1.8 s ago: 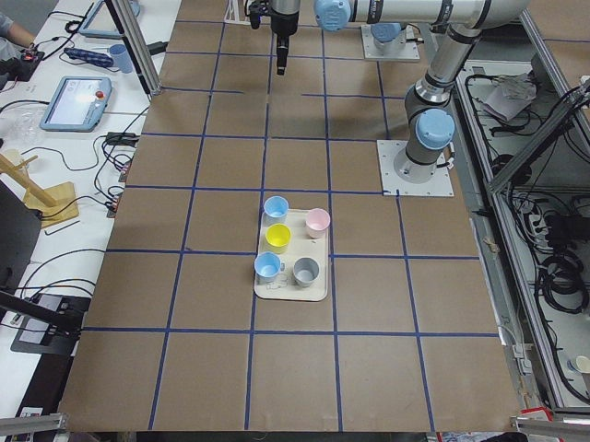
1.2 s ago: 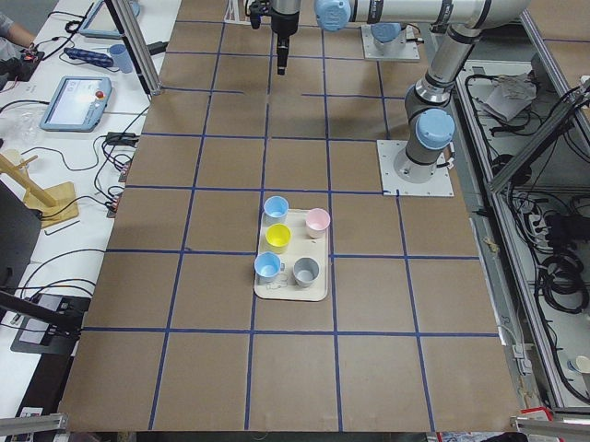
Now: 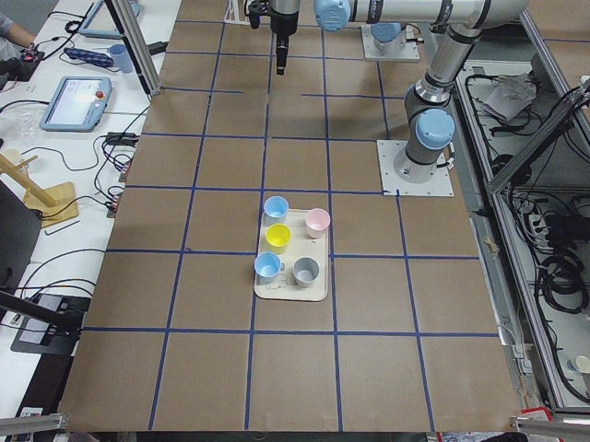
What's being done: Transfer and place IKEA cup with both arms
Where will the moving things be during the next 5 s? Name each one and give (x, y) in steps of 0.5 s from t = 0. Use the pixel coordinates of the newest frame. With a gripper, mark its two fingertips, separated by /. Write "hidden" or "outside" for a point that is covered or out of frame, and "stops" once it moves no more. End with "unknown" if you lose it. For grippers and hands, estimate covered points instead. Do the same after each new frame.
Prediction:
robot's left gripper: (280, 75)/(281, 57) (280, 74)/(281, 56) (279, 70)/(280, 50) (279, 70)/(280, 50) (275, 73)/(276, 48) (277, 76)/(278, 47) (282, 65)/(278, 35) (281, 44)/(277, 14) (283, 21)/outside outside outside

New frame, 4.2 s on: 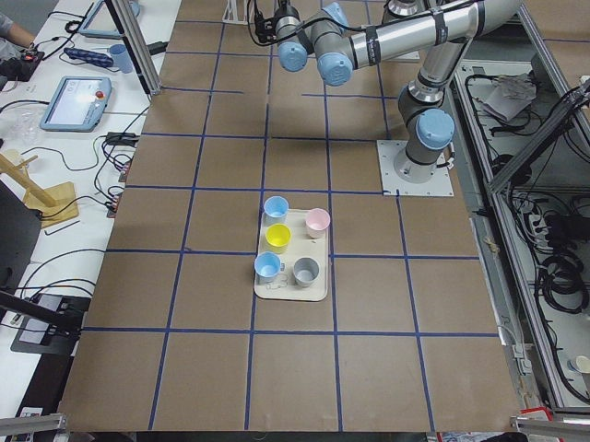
cream plastic cup: hidden hidden hidden hidden hidden hidden hidden hidden hidden (271, 94) (283, 150)
robot's left gripper: (285, 14)/outside outside outside outside outside outside outside outside (269, 35)/(269, 34) (277, 89)/(277, 88) (294, 144)/(295, 143)

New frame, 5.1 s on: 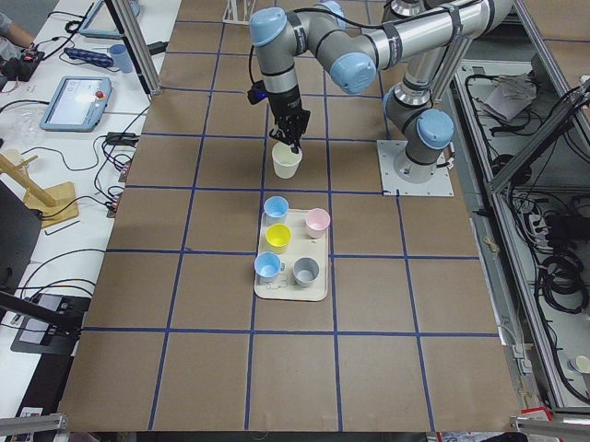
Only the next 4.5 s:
cream plastic cup: (287, 160) (294, 192) (301, 224) (307, 241) (310, 243) stops
robot's left gripper: (298, 159)/(299, 159) (311, 204)/(312, 203) (316, 227)/(317, 227) (318, 236)/(319, 236) (317, 240)/(318, 239) (307, 239)/(320, 233) (290, 214)/(309, 199) (277, 143)/(292, 118) (283, 86)/(292, 64) (288, 64)/(289, 45)

